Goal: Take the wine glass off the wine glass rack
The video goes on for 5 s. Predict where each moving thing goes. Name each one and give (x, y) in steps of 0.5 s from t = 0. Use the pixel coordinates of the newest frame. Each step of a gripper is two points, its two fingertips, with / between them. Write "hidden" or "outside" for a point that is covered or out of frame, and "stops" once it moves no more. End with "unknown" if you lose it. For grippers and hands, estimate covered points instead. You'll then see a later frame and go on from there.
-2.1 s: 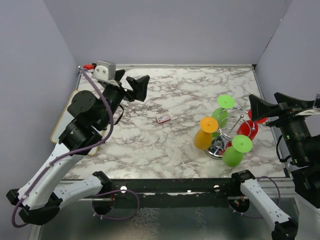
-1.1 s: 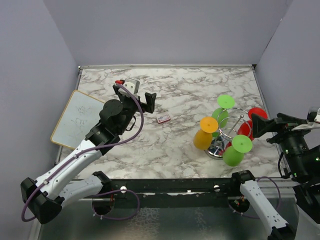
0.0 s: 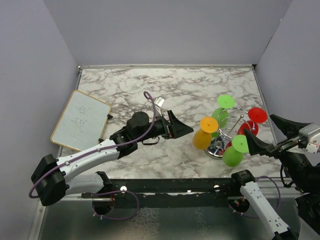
orange wine glass: (205, 134) (205, 134) (205, 134) (205, 134) (205, 134) (205, 134) (205, 132) (203, 129) (186, 123) (167, 105) (166, 101)
robot's left gripper: (184, 130)/(193, 129) (149, 110)/(165, 110) (144, 111)/(161, 112) (181, 132)/(189, 129) (198, 130)/(204, 127) (203, 129)/(206, 127) (205, 127)/(206, 127) (204, 125)/(204, 125) (188, 132)/(188, 132) (166, 119)/(166, 119) (161, 123)/(161, 123)
robot's right gripper: (246, 125)/(270, 113) (215, 135)/(227, 116) (211, 132)/(221, 115) (214, 120)/(227, 107) (224, 119)/(238, 107) (231, 119)/(247, 107) (234, 119)/(251, 109) (236, 119)/(252, 109) (233, 119)/(251, 107) (201, 110)/(212, 95) (176, 97)/(186, 90)

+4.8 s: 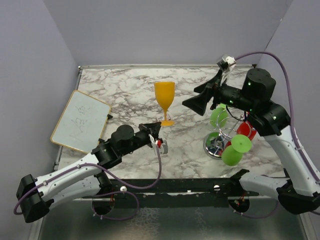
orange wine glass: (165, 98) (169, 103) (173, 108) (173, 110) (174, 109) (175, 107) (175, 109) (168, 112) (164, 114) (163, 113) (146, 91)
robot's left gripper: (162, 123)/(162, 123) (162, 123)/(162, 123) (164, 129)/(164, 129) (164, 130)/(164, 130) (164, 129)/(164, 133) (169, 122)/(178, 141) (150, 92)/(162, 99) (157, 95)/(167, 100) (162, 105)/(166, 107) (161, 105)/(161, 105) (140, 82)/(140, 82)
robot's right gripper: (183, 101)/(193, 89) (173, 98)/(185, 91) (177, 106)/(181, 92) (172, 111)/(174, 103) (174, 110)/(174, 110) (175, 111)/(175, 111) (177, 117)/(177, 117) (168, 122)/(168, 122) (165, 123)/(165, 123) (164, 122)/(162, 114) (168, 122)/(168, 106)

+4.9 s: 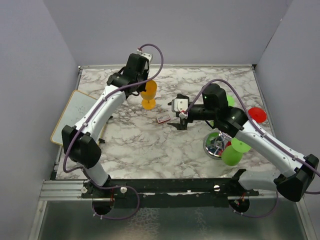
orange wine glass: (149, 94) (134, 78) stops
robot's left gripper: (142, 85)/(142, 85) (127, 71)/(127, 71) (125, 71)/(125, 71) (123, 74)/(129, 74) (113, 68)/(128, 67) (139, 92)/(153, 95) (146, 105)/(159, 110) stops
robot's right gripper: (167, 123)/(167, 106) (171, 121)/(173, 104) (172, 122)/(176, 105) (178, 117)/(190, 101) (206, 120)/(223, 109) (207, 105)/(225, 96) (211, 104)/(224, 97) (215, 106)/(223, 101) (217, 106)/(223, 103) (218, 103)/(222, 101) (219, 102)/(221, 101)

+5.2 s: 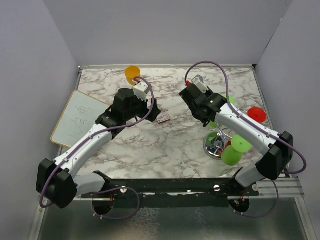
green wine glass: (221, 112) (216, 109) (216, 108) (210, 101) (199, 91) (187, 72) (177, 77) (175, 83) (171, 87) (167, 91) (145, 96)
robot's left gripper: (148, 105)/(161, 111) (148, 105)/(161, 111) (148, 105)/(161, 111) (148, 105)/(161, 111) (146, 104)/(160, 110) (137, 93)/(152, 97) (143, 89)/(155, 91) (153, 85)/(161, 85) (156, 90)/(158, 90) (154, 90)/(154, 90) (143, 97)/(143, 97)
robot's right gripper: (220, 101)/(221, 101) (222, 98)/(222, 98) (222, 97)/(222, 97) (221, 90)/(221, 90) (211, 80)/(211, 80) (209, 73)/(209, 73) (197, 80)/(197, 80) (196, 86)/(196, 86) (192, 84)/(192, 84) (190, 85)/(192, 85) (196, 80)/(203, 80)

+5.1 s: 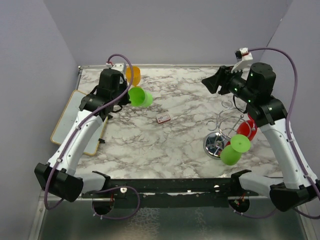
green wine glass: (139, 97) (132, 99) (131, 97) (129, 94) (126, 93) stops
robot's left gripper: (129, 96)/(129, 96) (122, 100)/(122, 100) (124, 94)/(124, 94) (120, 92)/(127, 91) (117, 83)/(131, 82) (147, 98)/(159, 101) (163, 102)/(174, 108) (160, 105)/(171, 112) stops
robot's right gripper: (203, 80)/(212, 78) (223, 80)/(240, 75) (228, 84)/(247, 80) (228, 86)/(247, 82) (238, 100)/(261, 91) (247, 117)/(269, 112) (244, 138)/(261, 140) (251, 121)/(271, 123) (229, 134)/(244, 121) (230, 144)/(241, 128) (226, 143)/(237, 130)

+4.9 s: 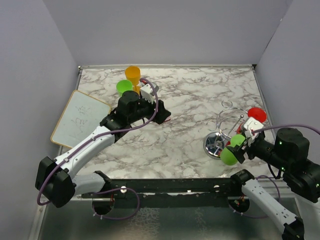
green wine glass: (234, 150) (234, 151) (234, 151) (235, 150) (238, 148) (236, 148) (236, 148) (237, 149) (239, 149) (240, 155) (237, 162)
robot's left gripper: (160, 106)/(171, 113) (170, 114)/(179, 118) (206, 152)/(215, 152) (222, 148)/(230, 146) (231, 147)/(236, 146) (232, 145)/(235, 144) (234, 142)/(234, 142) (237, 143)/(237, 143) (237, 144)/(237, 144) (240, 148)/(240, 148) (235, 157)/(235, 157)
robot's right gripper: (227, 144)/(238, 130) (237, 122)/(253, 115) (240, 109)/(257, 106) (251, 107)/(268, 105) (258, 109)/(276, 107) (260, 110)/(280, 108) (260, 110)/(280, 108) (260, 110)/(279, 108) (260, 110)/(279, 108) (260, 110)/(279, 108) (257, 112)/(277, 109)

